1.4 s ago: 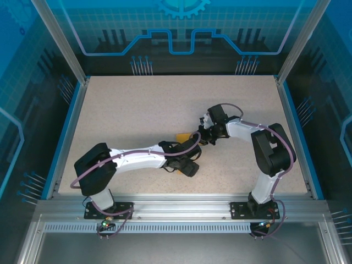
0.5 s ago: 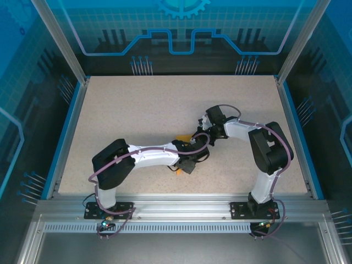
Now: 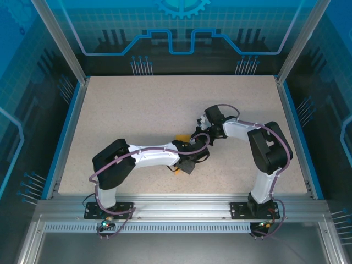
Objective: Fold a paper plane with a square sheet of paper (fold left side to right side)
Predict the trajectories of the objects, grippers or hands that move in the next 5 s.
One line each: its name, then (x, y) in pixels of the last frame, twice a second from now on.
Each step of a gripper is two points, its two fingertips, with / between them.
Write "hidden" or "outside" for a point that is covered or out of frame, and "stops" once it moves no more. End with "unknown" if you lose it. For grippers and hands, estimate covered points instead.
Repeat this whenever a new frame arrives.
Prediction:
robot's left gripper: (183, 163)/(185, 164) (182, 161)/(186, 164) (180, 159)/(188, 165) (180, 161)/(186, 165) (181, 162)/(183, 164) (183, 162)/(184, 162) (186, 161)/(187, 161) stops
robot's right gripper: (191, 144)/(191, 144) (191, 144)/(191, 144) (190, 145)/(190, 145) (189, 145)/(189, 145) (189, 145)/(189, 145) (196, 133)/(203, 135) (205, 142)/(216, 144) (202, 150)/(212, 151) (198, 152)/(207, 154) (193, 153)/(201, 155) (191, 150)/(197, 152)

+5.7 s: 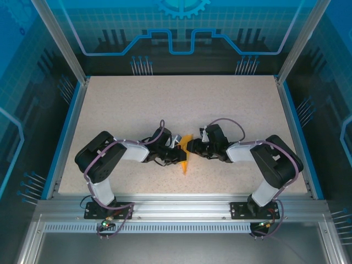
orange paper sheet: (185, 151) (185, 151) (185, 150) (175, 148) (175, 147) (175, 147) (176, 147) (178, 145) (179, 144) stops
robot's left gripper: (187, 160)/(188, 160) (187, 160)/(188, 160) (186, 160)/(189, 159) (178, 153)/(185, 150) (168, 149)/(175, 144) (164, 151)/(171, 147) (169, 154)/(174, 151) (173, 150)/(174, 150) (174, 148)/(175, 148) stops
robot's right gripper: (187, 147)/(191, 149) (187, 148)/(191, 150) (187, 148)/(191, 150) (187, 148)/(191, 150) (187, 148)/(191, 150) (189, 147)/(194, 148) (194, 147)/(200, 148) (194, 143)/(203, 146) (186, 141)/(192, 143) (185, 136)/(188, 138) (187, 135)/(188, 136)

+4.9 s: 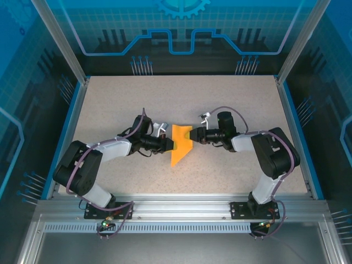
orange paper sheet: (181, 142) (184, 147) (187, 152) (189, 148) (188, 150) stops
robot's left gripper: (176, 149)/(177, 148) (178, 153)/(179, 153) (176, 158)/(182, 155) (174, 157)/(184, 161) (180, 162)/(191, 169) (180, 161)/(191, 169) (182, 163)/(188, 167) (183, 163)/(186, 166) (186, 165)/(186, 165) (188, 165)/(188, 165) (189, 162)/(189, 162)
robot's right gripper: (186, 136)/(188, 137) (190, 139)/(190, 139) (194, 144)/(194, 144) (194, 139)/(194, 139) (194, 141)/(194, 141) (193, 142)/(193, 142) (193, 143)/(193, 143) (193, 142)/(193, 142) (194, 140)/(197, 141) (206, 142)/(213, 144) (201, 148)/(208, 150)

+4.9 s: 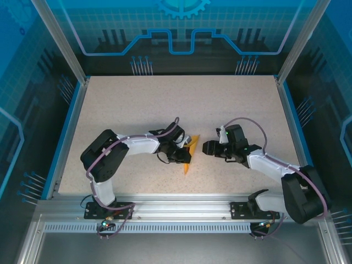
robot's left gripper: (189, 163)/(190, 163) (187, 161)/(188, 161) (186, 160)/(186, 160) (186, 159)/(186, 159) (185, 160)/(186, 159) (184, 160)/(187, 159) (176, 156)/(181, 152) (178, 151)/(182, 148) (180, 153)/(183, 150) (183, 152)/(185, 150) (182, 152)/(182, 152)
robot's right gripper: (203, 148)/(210, 150) (193, 148)/(200, 150) (189, 148)/(195, 150) (186, 147)/(191, 149) stops

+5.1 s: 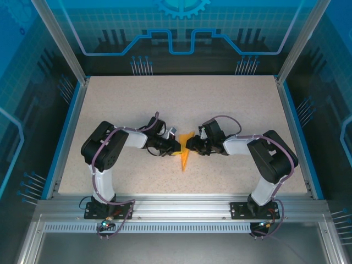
robot's left gripper: (182, 152)/(182, 152) (182, 152)/(182, 152) (182, 152)/(182, 152) (181, 152)/(182, 152) (181, 152)/(181, 152) (180, 152)/(180, 152) (179, 153)/(179, 152) (175, 149)/(177, 148) (182, 158)/(184, 157) (181, 163)/(183, 161) (181, 164)/(183, 163)
robot's right gripper: (186, 147)/(191, 149) (187, 147)/(192, 149) (187, 142)/(190, 143) (183, 139)/(186, 140) (183, 141)/(187, 142) stops

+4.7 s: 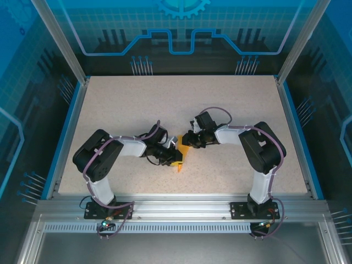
robot's right gripper: (183, 144)/(186, 145) (183, 143)/(186, 144) (188, 139)/(189, 140) (183, 152)/(184, 152) (183, 151)/(184, 151) (184, 149)/(185, 149) (190, 139)/(191, 139) (195, 130)/(196, 130) (188, 139)/(189, 139) (184, 151)/(185, 151) (184, 151)/(185, 151)

